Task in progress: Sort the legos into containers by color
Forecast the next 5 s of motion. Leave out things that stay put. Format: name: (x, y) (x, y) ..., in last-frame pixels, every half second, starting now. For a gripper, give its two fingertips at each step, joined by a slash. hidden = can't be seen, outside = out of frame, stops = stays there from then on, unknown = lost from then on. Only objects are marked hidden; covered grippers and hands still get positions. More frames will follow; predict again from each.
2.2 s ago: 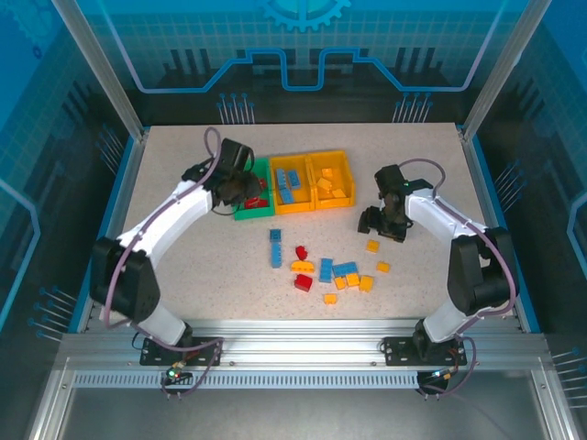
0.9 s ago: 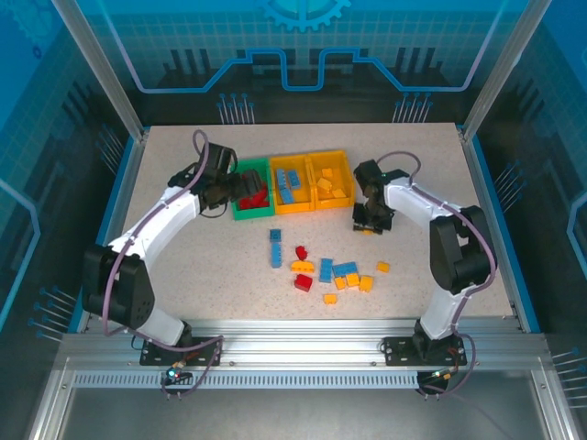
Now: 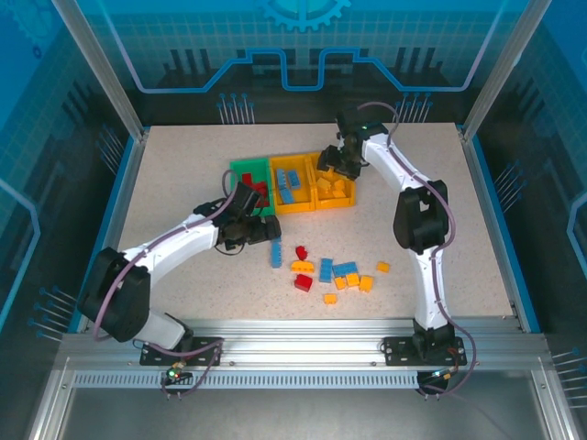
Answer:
small blue brick: (275, 236) (275, 236) (276, 236) hidden (289, 176) (296, 188) (299, 192) stops
small yellow brick: (382, 267) (382, 267) (382, 267) (382, 267) (382, 267) (382, 267) (378, 251) (366, 229) (351, 205) (338, 183) (338, 183)
long blue brick: (276, 255) (276, 255) (276, 255) (276, 255) (276, 255) (276, 255) (276, 255) (276, 255) (276, 255) (276, 255) (280, 218)
robot's left gripper: (243, 240)/(273, 232) (259, 238)/(286, 231) (271, 237)/(283, 236) (279, 211)/(290, 209) (280, 174)/(292, 172) (269, 183)/(298, 177) (252, 192)/(283, 186) (244, 231)/(275, 224) (254, 246)/(282, 240) (261, 259)/(281, 255) (276, 242)/(285, 241)
robot's right gripper: (322, 171)/(339, 176) (325, 171)/(344, 178) (346, 173)/(368, 182) (363, 206)/(385, 214) (372, 253)/(395, 261) (369, 264)/(390, 271) (374, 265)/(383, 268) (344, 178)/(353, 180) (329, 173)/(346, 178) (330, 177)/(351, 184) (352, 216)/(375, 220)

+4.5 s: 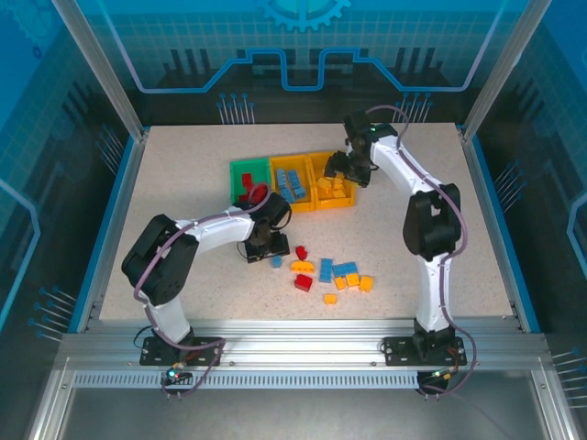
long blue brick: (276, 255) (280, 218) (283, 181) (287, 187) (289, 190) (289, 190) hidden (288, 191) stops
small red brick: (301, 252) (301, 252) (301, 252) (301, 252) (301, 252) (299, 249) (281, 224) (259, 191) stops
robot's left gripper: (261, 258)/(281, 254) (275, 245)/(284, 243) (279, 182)/(288, 180) (271, 186)/(300, 179) (236, 201)/(264, 187) (203, 223)/(229, 204) (199, 237)/(225, 218) (202, 252)/(227, 232) (210, 262)/(236, 244) (249, 261)/(278, 251) (282, 259)/(313, 259)
robot's right gripper: (330, 177)/(350, 184) (351, 213)/(373, 218) (349, 240)/(372, 243) (337, 245)/(360, 246) (297, 245)/(317, 240) (297, 250)/(306, 247) (274, 215)/(281, 214) (255, 190)/(262, 192) (243, 179)/(263, 187) (316, 193)/(342, 198) (374, 222)/(401, 233)

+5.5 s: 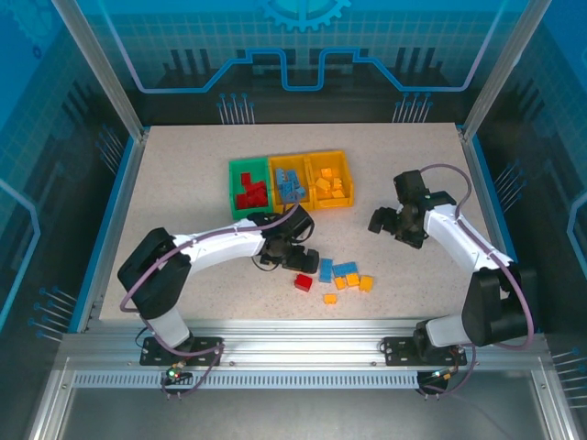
long curved yellow brick: hidden hidden hidden hidden hidden hidden hidden (305, 251) (318, 213) (327, 190) (328, 194)
robot's left gripper: (279, 262)/(309, 268) (284, 254)/(306, 274) (290, 248)/(306, 270) (292, 251)/(305, 274) (293, 253)/(305, 276) (296, 253)/(306, 275) (298, 258)/(305, 273) (299, 260)/(303, 267) (313, 205)/(319, 211) (317, 179)/(326, 183) (310, 176)/(337, 178)
robot's right gripper: (376, 229)/(403, 239) (382, 227)/(409, 239) (384, 227)/(411, 240) (385, 230)/(412, 242) (385, 233)/(412, 246) (385, 234)/(412, 246) (385, 234)/(412, 246) (385, 234)/(413, 246) (378, 239)/(405, 250) (360, 253)/(388, 261) (348, 263)/(376, 266)

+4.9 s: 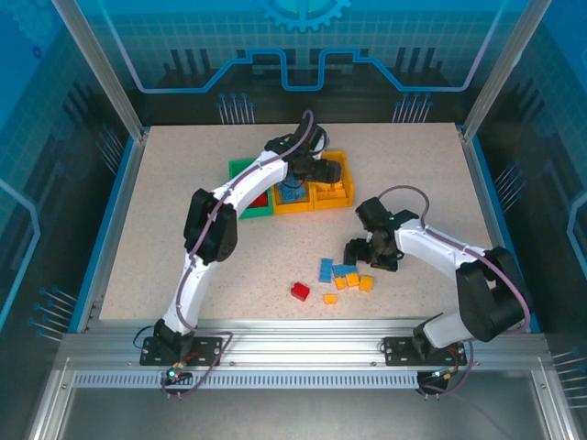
long blue brick: (345, 269) (345, 269) (346, 268) (355, 266) (355, 266) (354, 266) (331, 229) (307, 191) (301, 190) (295, 188) (293, 188)
robot's left gripper: (312, 175)/(334, 177) (289, 186)/(318, 186) (269, 200)/(299, 198) (263, 204)/(293, 202) (259, 202)/(289, 200) (254, 206)/(284, 204) (251, 210)/(281, 208) (249, 224)/(279, 223) (261, 233)/(291, 236) (301, 239)/(330, 249) (312, 261)/(333, 269)
robot's right gripper: (351, 262)/(378, 266) (336, 266)/(364, 265) (335, 269)/(361, 264) (343, 264)/(365, 260) (344, 264)/(365, 261) (344, 267)/(363, 265) (324, 227)/(344, 226) (293, 182)/(310, 188) (282, 165)/(301, 176) (288, 156)/(314, 169) (351, 172)/(379, 186)

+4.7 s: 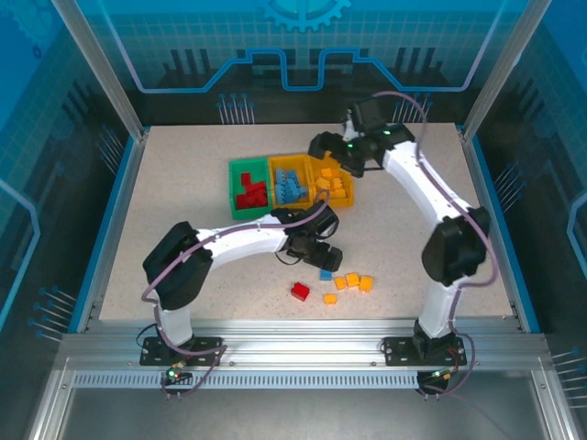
long blue brick: (326, 269) (326, 267) (326, 266) (313, 224) (295, 188) (290, 187) (288, 192) (288, 192) (288, 192) (288, 192) hidden
tall yellow brick: (366, 283) (366, 283) (366, 283) (366, 283) (366, 283) (367, 284) (368, 279) (358, 244) (341, 197) (332, 172) (332, 173)
square yellow brick: (352, 280) (352, 280) (352, 280) (352, 280) (352, 280) (350, 269) (348, 253) stops
robot's left gripper: (306, 254)/(332, 264) (312, 262)/(334, 270) (322, 264)/(331, 267) (307, 228)/(315, 229) (287, 181)/(296, 181) (281, 180)/(294, 180) (267, 182)/(298, 181) (271, 220)/(302, 226) (281, 261)/(310, 273) (286, 277)/(313, 292) (290, 286)/(306, 297)
robot's right gripper: (312, 155)/(338, 168) (359, 193)/(388, 206) (377, 244)/(405, 256) (362, 278)/(390, 287) (359, 281)/(383, 288) (360, 278)/(374, 282) (365, 279)/(376, 281) (355, 216)/(365, 220) (335, 172)/(343, 177) (327, 166)/(343, 175) (326, 162)/(348, 174)

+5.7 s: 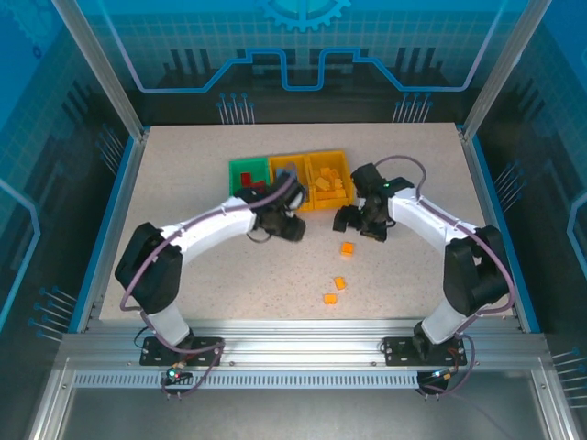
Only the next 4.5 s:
square yellow brick: (347, 248) (347, 248) (347, 248) (344, 219) (331, 186) (326, 188) stops
robot's left gripper: (284, 230)/(297, 234) (251, 184)/(264, 182) (242, 191)/(270, 183) (239, 190)/(268, 183) (269, 232)/(299, 235) (307, 265)/(328, 287) (320, 292)/(332, 319) (324, 286)/(329, 313) (327, 289)/(329, 301) (318, 272)/(321, 280)
robot's right gripper: (340, 229)/(367, 236) (333, 246)/(357, 249) (339, 249)/(350, 250) (334, 226)/(342, 228) (326, 170)/(336, 174) (321, 166)/(342, 175) (333, 170)/(356, 179) (347, 181)/(370, 191) (356, 187)/(379, 198) (364, 211)/(388, 220)

